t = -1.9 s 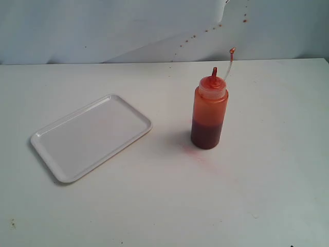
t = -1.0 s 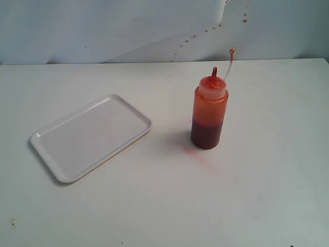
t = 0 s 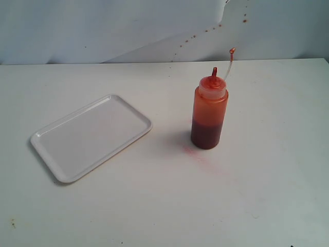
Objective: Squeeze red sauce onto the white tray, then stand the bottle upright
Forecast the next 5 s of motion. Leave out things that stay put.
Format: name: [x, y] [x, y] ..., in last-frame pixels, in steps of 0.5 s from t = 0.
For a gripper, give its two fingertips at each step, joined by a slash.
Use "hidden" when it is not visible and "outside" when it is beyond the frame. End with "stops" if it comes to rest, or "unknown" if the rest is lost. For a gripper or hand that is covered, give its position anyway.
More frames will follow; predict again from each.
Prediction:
robot's left gripper: outside outside outside outside outside outside outside outside [95, 121]/[95, 121] [128, 132]/[129, 132] [161, 139]/[162, 145]

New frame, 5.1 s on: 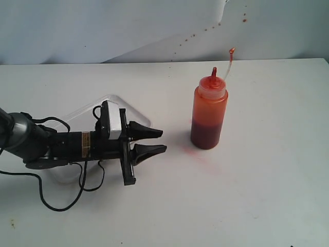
red sauce squeeze bottle: [209, 112] [209, 112] [209, 112] [209, 112] [209, 112] [209, 112] [209, 112] [208, 110] [204, 105] [208, 104] [187, 71]
robot's left gripper: [163, 132]/[167, 149] [159, 113]/[172, 151] [160, 112]/[176, 144] [184, 113]/[202, 147] [186, 119]/[205, 147] [196, 116]/[215, 141] [206, 116]/[226, 140] [204, 114]/[225, 137] [201, 117]/[217, 131] [202, 114]/[217, 131] [188, 85]/[200, 107]

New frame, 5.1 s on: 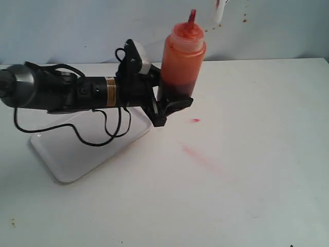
red sauce squeeze bottle: [181, 63] [131, 64] [81, 64] [51, 66] [49, 67] [49, 70] [50, 80] [47, 87] [42, 88] [37, 90] [36, 90]
robot's left gripper: [179, 79]/[192, 101] [103, 59]/[123, 82] [34, 74]/[60, 98] [19, 72]/[43, 101] [18, 73]/[42, 101] [18, 72]/[41, 101] [18, 70]/[31, 104] [7, 63]/[8, 99] [1, 57]/outside stops
robot's right gripper: outside outside outside outside outside outside outside [312, 197]/[312, 197] [266, 164]/[266, 164] [182, 127]/[182, 127] [136, 110]/[145, 96]

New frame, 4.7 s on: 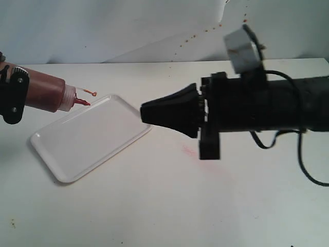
red sauce squeeze bottle: [36, 90] [36, 90] [35, 91] [34, 92] [33, 94] stops
robot's right gripper: [140, 112]/[140, 112] [128, 124]/[149, 88] [79, 127]/[101, 83] [78, 130]/[99, 87] [81, 140]/[99, 96] [59, 128]/[79, 82] [42, 122]/[60, 78] [33, 122]/[54, 80] [31, 115]/[48, 86] [32, 113]/[48, 86] [42, 116]/[63, 75]

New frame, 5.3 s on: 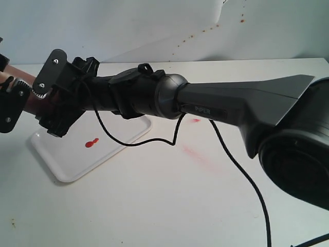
red sauce squeeze bottle: [32, 97] [31, 98] [30, 99] [28, 99] [27, 100] [26, 100] [33, 100] [34, 100] [35, 100] stops
robot's left gripper: [5, 59]/outside [6, 59]/outside [6, 60]/outside [0, 61]/outside outside outside [8, 63]/outside [12, 63]/outside stops
robot's right gripper: [40, 115]/[64, 74] [27, 117]/[53, 76] [19, 128]/[42, 83] [20, 122]/[44, 80] [9, 124]/[34, 82] [10, 125]/[35, 84] [36, 120]/[56, 84] [24, 126]/[44, 86] [28, 118]/[42, 92] [29, 125]/[51, 86] [48, 127]/[70, 91]

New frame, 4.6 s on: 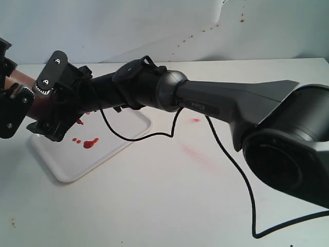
red sauce squeeze bottle: [36, 101] [38, 101] [40, 102] [44, 103] [52, 107] [60, 110] [68, 110] [76, 96] [85, 77] [104, 80] [132, 96]
robot's left gripper: [12, 63]/outside [12, 63]/outside [12, 63]/outside [19, 65]/[3, 95] [28, 70]/[18, 103] [37, 88]/[38, 123] [35, 99]/[46, 133] [51, 92]/[74, 121] [59, 75]/[88, 102] [103, 104]/[124, 138] [131, 102]/[152, 141]
robot's right gripper: [32, 126]/[54, 87] [57, 124]/[79, 90] [122, 149]/[143, 121] [138, 133]/[139, 133] [157, 128]/[157, 128] [203, 127]/[203, 127] [230, 148]/[230, 148] [228, 138]/[228, 138] [187, 125]/[190, 122] [155, 109]/[200, 75] [119, 111]/[157, 81]

